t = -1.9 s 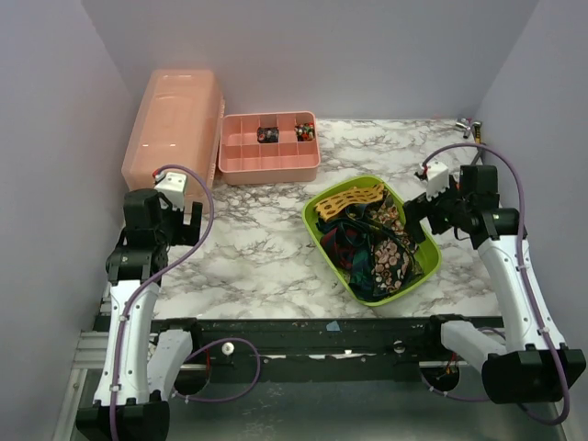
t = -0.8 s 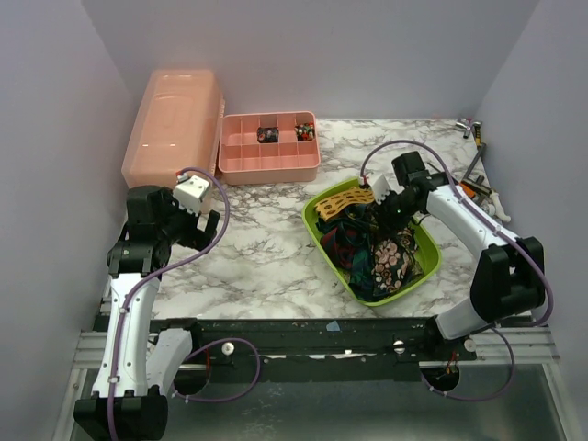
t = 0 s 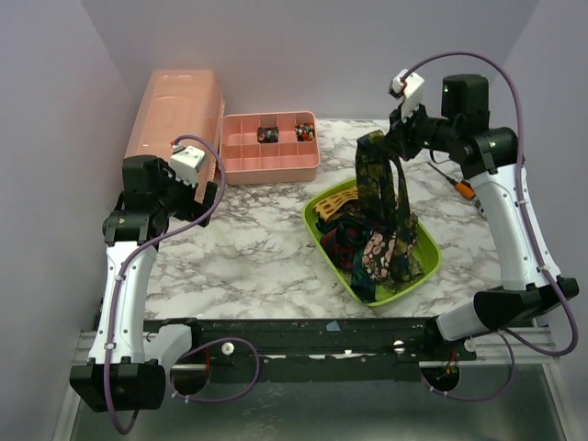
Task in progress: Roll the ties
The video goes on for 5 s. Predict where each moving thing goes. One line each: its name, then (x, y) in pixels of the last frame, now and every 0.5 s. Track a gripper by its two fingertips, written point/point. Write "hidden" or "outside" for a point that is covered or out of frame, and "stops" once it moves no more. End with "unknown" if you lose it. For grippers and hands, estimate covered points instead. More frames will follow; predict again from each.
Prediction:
blue tie with yellow flowers: (382, 198) (349, 170) (290, 158) (304, 236) (311, 270) (320, 261) (346, 211) (340, 191) (321, 196) (348, 246) (353, 254)
green basket of ties: (371, 240) (371, 240) (371, 240) (371, 240) (373, 234) (382, 201) (397, 141) stops
robot's left gripper: (183, 190)/(215, 205) (170, 183)/(205, 191) (149, 168)/(186, 167) (145, 170)/(182, 169) (150, 188)/(185, 188) (154, 190)/(188, 189) (175, 183)/(206, 191) (219, 179)/(243, 199) (223, 177)/(246, 200) (252, 207)/(264, 236) (290, 235)/(289, 266)
robot's right gripper: (380, 142)/(380, 142) (322, 126)/(322, 126) (283, 109)/(283, 109) (284, 212)/(284, 211) (339, 299)/(339, 298) (374, 261)/(374, 261) (380, 187)/(380, 187) (349, 155)/(349, 155) (331, 152)/(331, 152) (394, 233)/(395, 233) (401, 261)/(410, 246)

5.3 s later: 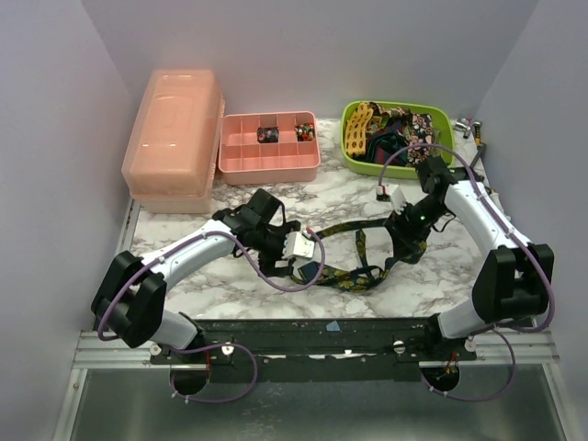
blue tie with yellow flowers: (356, 259) (358, 258) (361, 252) (352, 241) (350, 243) (345, 232) (323, 211) (304, 210) (337, 228) (396, 242) (399, 244)
robot's left gripper: (292, 247)/(286, 276) (297, 253)/(287, 277) (295, 276)/(293, 279) (317, 269)/(317, 269) (326, 241)/(326, 241) (316, 237)/(316, 238) (269, 166)/(279, 181) (204, 128)/(231, 143) (230, 162)/(251, 185) (285, 203)/(288, 232) (287, 221)/(286, 227)
robot's right gripper: (395, 258)/(404, 245) (398, 276)/(407, 267) (375, 245)/(382, 239) (391, 236)/(403, 229) (373, 244)/(392, 244) (375, 253)/(375, 253) (332, 211)/(332, 211) (273, 176)/(273, 175) (375, 250)/(375, 250) (424, 262)/(425, 262) (428, 261)/(429, 261)

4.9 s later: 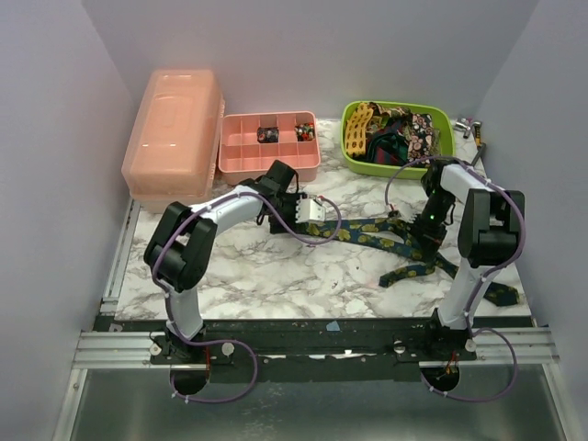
blue tie with yellow flowers: (399, 244) (385, 245) (368, 246) (358, 246) (357, 245) (356, 244) (356, 244) (358, 245) (363, 245) (369, 239) (377, 236)
robot's left gripper: (291, 213)/(289, 231) (249, 220)/(249, 220) (231, 228)/(231, 241) (239, 214)/(244, 239) (238, 232)/(241, 246) (233, 240)/(235, 250) (235, 209)/(244, 236) (245, 231)/(246, 246) (236, 230)/(236, 236) (248, 198)/(257, 226) (246, 160)/(268, 187)
robot's right gripper: (429, 261)/(429, 261) (400, 264)/(400, 264) (392, 230)/(399, 217) (363, 263)/(365, 254) (371, 275)/(371, 270) (433, 246)/(438, 239) (434, 247)/(444, 241) (438, 267)/(445, 265) (454, 263)/(461, 260) (475, 241)/(484, 235) (461, 188)/(485, 170)

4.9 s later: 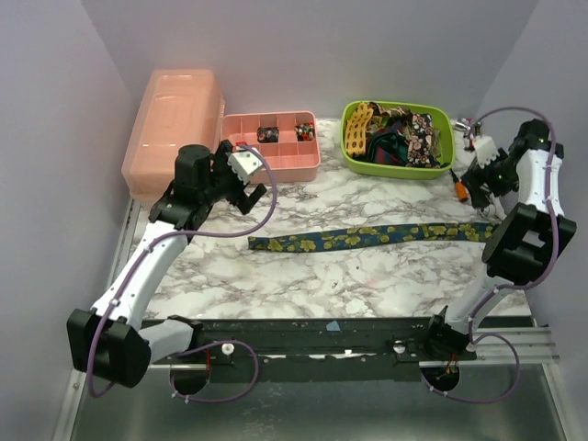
blue tie with yellow flowers: (377, 236) (377, 236) (377, 236) (386, 233) (396, 234) (402, 234) (403, 234) (404, 234) (406, 233) (406, 235) (406, 240)
robot's left gripper: (244, 163)/(265, 191) (252, 179)/(271, 204) (243, 186)/(263, 205) (248, 194)/(264, 211) (263, 207)/(275, 224) (268, 212)/(284, 226) (282, 211)/(293, 220) (300, 220)/(306, 222) (306, 230)/(309, 230) (311, 233)/(314, 232) (302, 239)/(305, 237)
robot's right gripper: (473, 206)/(497, 189) (367, 238)/(373, 214) (352, 250)/(353, 225) (362, 238)/(363, 230) (394, 239)/(395, 231) (385, 215)/(393, 193) (349, 222)/(358, 201) (348, 245)/(351, 220) (347, 237)/(347, 228) (346, 237)/(345, 230) (344, 245)/(344, 241)

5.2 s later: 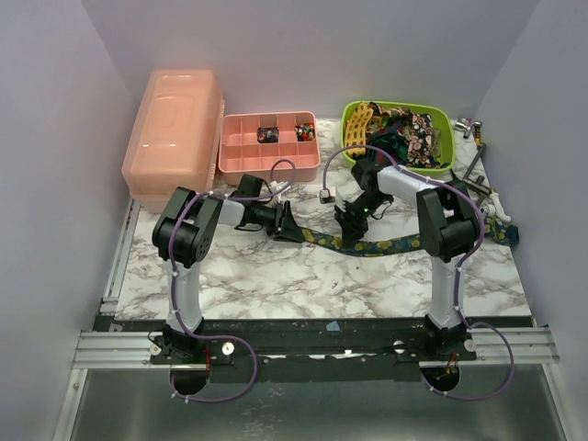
blue tie with yellow flowers: (406, 243) (405, 242) (403, 242) (402, 240) (402, 239) (402, 239) (406, 238) (411, 237) (414, 236) stops
robot's left gripper: (301, 240)/(305, 238) (280, 211)/(294, 215) (276, 222)/(289, 222) (272, 230)/(276, 230) (262, 225)/(278, 226) (271, 231)/(282, 231) (275, 232)/(282, 231) (297, 228)/(297, 228) (303, 224)/(303, 224) (313, 222)/(313, 222) (326, 229)/(330, 228)
robot's right gripper: (344, 248)/(344, 244) (344, 243)/(346, 225) (356, 253)/(360, 232) (355, 241)/(357, 222) (335, 224)/(341, 208) (320, 231)/(321, 231) (305, 237)/(305, 237) (307, 239)/(307, 239) (309, 237)/(312, 237) (337, 229)/(347, 229) (335, 232)/(345, 233)

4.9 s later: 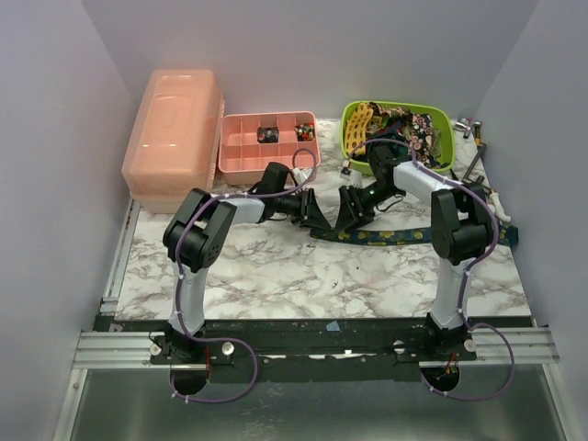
robot's left gripper: (327, 226)/(330, 225) (328, 230)/(328, 230) (321, 233)/(327, 231) (319, 244)/(327, 267) (332, 238)/(339, 265) (333, 250)/(335, 257) (330, 247)/(331, 252) (329, 246)/(331, 252) (328, 246)/(330, 252) (329, 246)/(330, 253) (318, 238)/(323, 258)
robot's right gripper: (336, 230)/(345, 232) (333, 231)/(340, 233) (338, 237)/(340, 237) (349, 257)/(351, 257) (350, 257)/(352, 257) (346, 245)/(352, 245) (377, 160)/(395, 161) (362, 189)/(373, 197) (343, 239)/(348, 242) (337, 246)/(342, 247) (340, 249)/(341, 249)

